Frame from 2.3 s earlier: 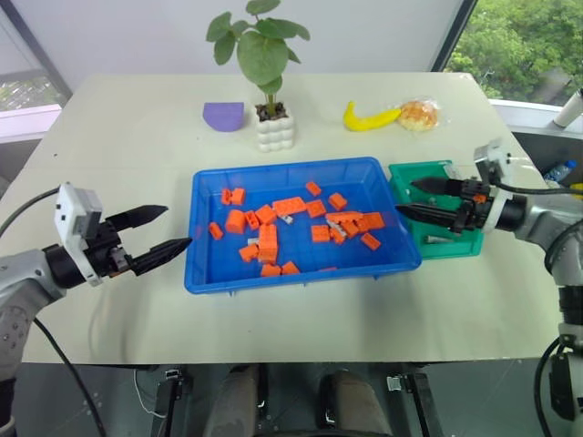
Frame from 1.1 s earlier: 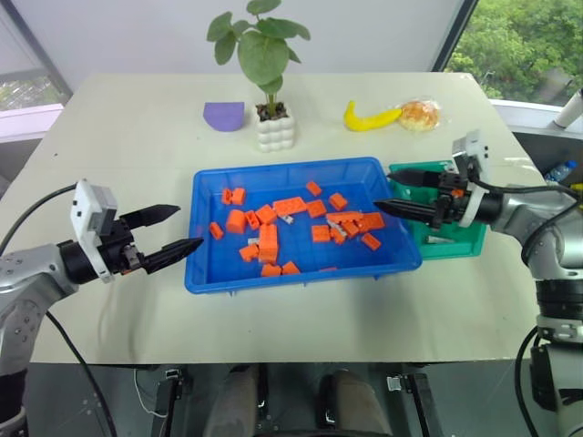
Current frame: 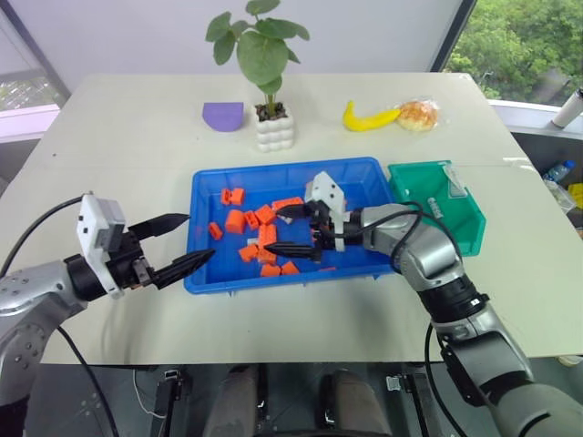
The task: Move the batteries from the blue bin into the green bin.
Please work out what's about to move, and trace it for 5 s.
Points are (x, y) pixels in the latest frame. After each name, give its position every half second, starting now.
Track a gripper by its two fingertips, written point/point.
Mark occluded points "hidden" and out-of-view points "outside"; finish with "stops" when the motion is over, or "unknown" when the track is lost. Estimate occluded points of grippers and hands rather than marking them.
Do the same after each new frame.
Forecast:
orange block: (268, 234) (268, 234) (269, 232) (273, 199) (279, 183) (293, 191) (303, 193) stops
square orange block: (268, 250) (268, 250) (268, 250) (268, 250) (268, 250) (268, 250) (268, 250) (268, 249) (268, 246) (271, 240) (273, 240)
left gripper: (190, 217)/(216, 251) (188, 217)/(215, 249) (188, 214)/(215, 246) (188, 211)/(217, 243) (189, 209)/(218, 240) (190, 210)/(218, 242) (191, 221)/(216, 255) (188, 230)/(211, 266) (184, 229)/(209, 265) stops
right gripper: (275, 212)/(263, 247) (268, 215)/(259, 253) (265, 223)/(260, 244) (270, 193)/(265, 210) (276, 177)/(270, 193) (290, 180)/(283, 208) (285, 166)/(276, 205) (268, 172)/(258, 212) (269, 201)/(258, 238) (271, 217)/(259, 253) (258, 220)/(247, 256)

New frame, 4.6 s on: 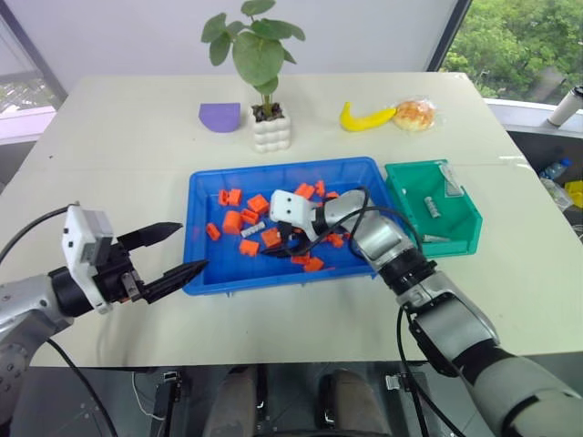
grey battery: (252, 229) (255, 233) (251, 217) (251, 215) (249, 215) (246, 216) (243, 218) (243, 218) (261, 168) (395, 160) hidden
square orange block: (271, 238) (273, 240) hidden hidden hidden hidden hidden hidden (280, 219) stops
left gripper: (183, 225)/(209, 261) (185, 227)/(211, 262) (188, 223)/(215, 260) (188, 223)/(215, 260) (184, 220)/(212, 256) (174, 212)/(203, 246) (164, 204)/(194, 236) (166, 208)/(196, 240) (200, 203)/(226, 237) (259, 177)/(275, 212) (258, 173)/(274, 208)
right gripper: (271, 217)/(260, 252) (254, 221)/(243, 257) (258, 207)/(251, 237) (249, 227)/(249, 261) (245, 225)/(244, 264) (247, 216)/(244, 245) (249, 208)/(243, 227) (249, 213)/(246, 222) (265, 164)/(262, 174) (401, 158)/(396, 168) (431, 164)/(413, 187)

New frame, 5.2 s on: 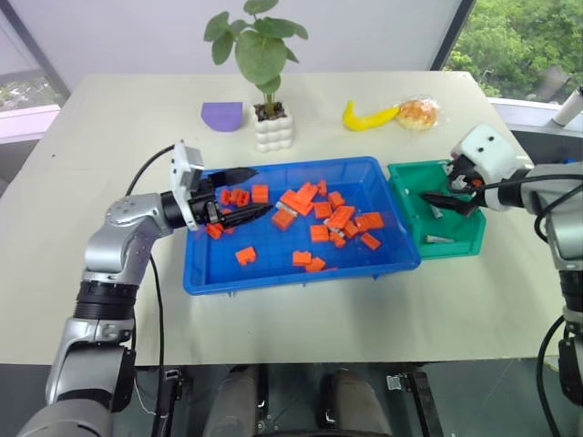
square orange block: (282, 219) (282, 219) (283, 219) (283, 219) (283, 219) (283, 219) (281, 221) (272, 230) (262, 239) (260, 246) (271, 247)
left gripper: (258, 172)/(274, 206) (230, 174)/(250, 207) (212, 182)/(236, 215) (208, 195)/(232, 227) (205, 201)/(231, 233) (204, 198)/(231, 229) stops
right gripper: (444, 167)/(419, 195) (426, 159)/(397, 180) (400, 158)/(369, 176) (364, 170)/(338, 191) (335, 181)/(313, 205) (305, 188)/(286, 218) (280, 201)/(267, 232) (271, 213)/(261, 237) (262, 226)/(256, 243) (263, 227)/(257, 243) (280, 198)/(268, 224)

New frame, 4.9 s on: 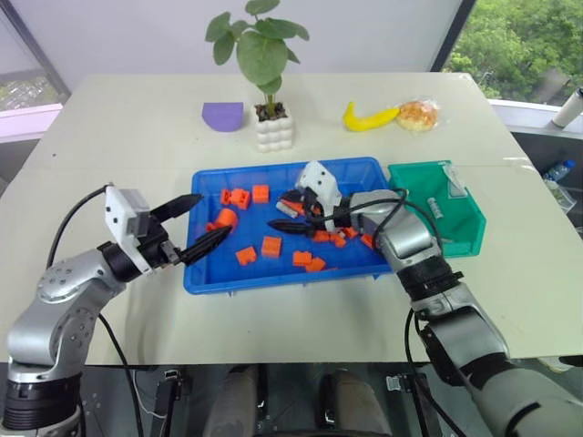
grey battery: (287, 209) (285, 209) (284, 209) (292, 200) (352, 150) (429, 169) (419, 199) (417, 199) hidden (420, 200) hidden
grey battery: (334, 229) (334, 229) (334, 229) (334, 229) (334, 229) (333, 229) (334, 229) (333, 229) (334, 229) (334, 229) (324, 240)
long orange block: hidden hidden hidden hidden (343, 217) (341, 217) (343, 217) (342, 217) (343, 217) (342, 215) (336, 198)
left gripper: (204, 196)/(232, 228) (209, 194)/(238, 227) (208, 194)/(237, 226) (213, 190)/(240, 222) (239, 168)/(262, 200) (266, 163)/(284, 195) (270, 174)/(285, 208) (266, 175)/(282, 210) (260, 185)/(277, 220) (256, 186)/(275, 220) (253, 186)/(273, 219)
right gripper: (279, 197)/(267, 223) (285, 201)/(272, 226) (281, 202)/(271, 224) (288, 195)/(284, 204) (349, 146)/(344, 154) (430, 163)/(421, 169) (429, 174)/(408, 183) (411, 152)/(375, 172) (363, 198)/(335, 215) (350, 213)/(331, 222) (344, 193)/(329, 200)

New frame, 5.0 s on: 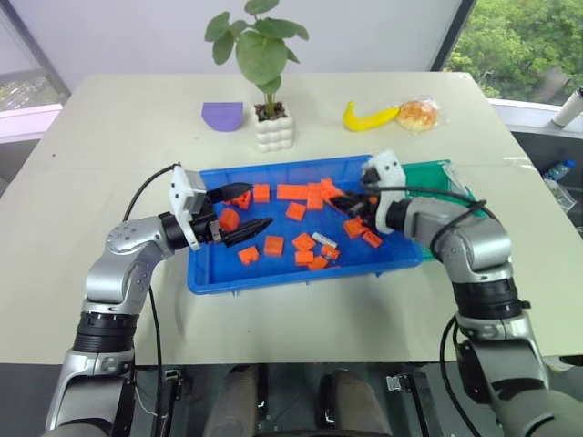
grey battery: (324, 240) (324, 240) (324, 240) (324, 240) (325, 240) (329, 237) (335, 233) (341, 229) stops
left gripper: (253, 186)/(273, 219) (252, 188)/(273, 221) (253, 192)/(272, 229) (259, 197)/(278, 236) (259, 196)/(278, 235) (257, 194)/(278, 233) (257, 193)/(278, 232) stops
right gripper: (344, 193)/(329, 200) (345, 181)/(320, 200) (343, 199)/(324, 226) (319, 223)/(303, 251) (328, 222)/(312, 250) (330, 218)/(316, 244) (334, 206)/(322, 228) (343, 197)/(334, 217) (345, 205)/(336, 228) (347, 205)/(333, 240) (347, 209)/(333, 243)

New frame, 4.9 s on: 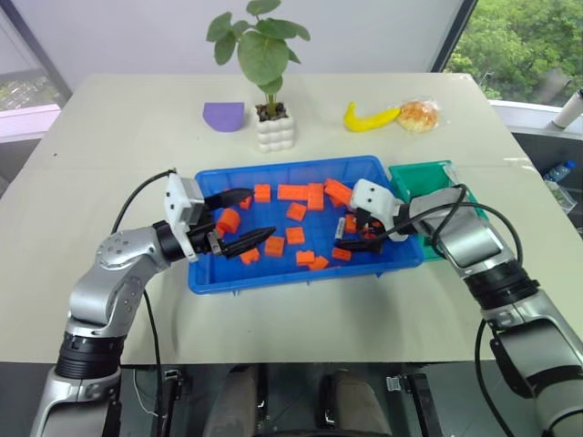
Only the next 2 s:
grey battery: (341, 228) (341, 227) (342, 226) (394, 178) (435, 207)
left gripper: (254, 191)/(276, 229) (253, 191)/(276, 229) (252, 190)/(275, 228) (274, 171)/(290, 211) (293, 169)/(306, 207)
right gripper: (347, 208)/(333, 244) (345, 211)/(332, 240) (343, 213)/(332, 237) (395, 164)/(382, 190) (451, 171)/(423, 206)

